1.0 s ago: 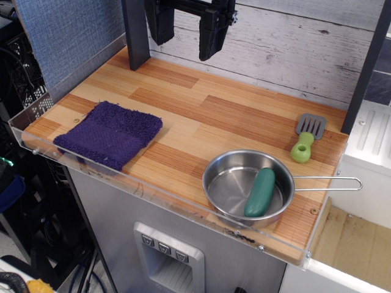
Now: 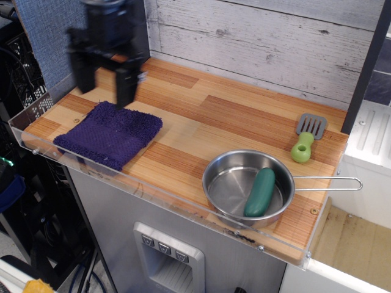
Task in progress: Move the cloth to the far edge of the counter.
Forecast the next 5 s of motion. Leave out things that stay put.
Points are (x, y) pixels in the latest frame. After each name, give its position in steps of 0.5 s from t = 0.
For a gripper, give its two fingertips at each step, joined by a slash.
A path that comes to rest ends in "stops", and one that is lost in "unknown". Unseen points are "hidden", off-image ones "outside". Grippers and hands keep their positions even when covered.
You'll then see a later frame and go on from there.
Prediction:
purple cloth: (109, 134) (109, 134) (109, 134) (109, 134) (110, 134) (118, 123) (142, 100) (175, 91) stops
black robot gripper: (87, 91)/(122, 106) (96, 108)/(126, 125) (104, 118)/(133, 136) (106, 123)/(134, 140) (111, 127)/(135, 144) (120, 115)/(143, 131) (142, 92)/(165, 106) (175, 75)/(198, 89) (171, 43)/(197, 56) (146, 7)/(177, 17) (159, 10)/(197, 21)

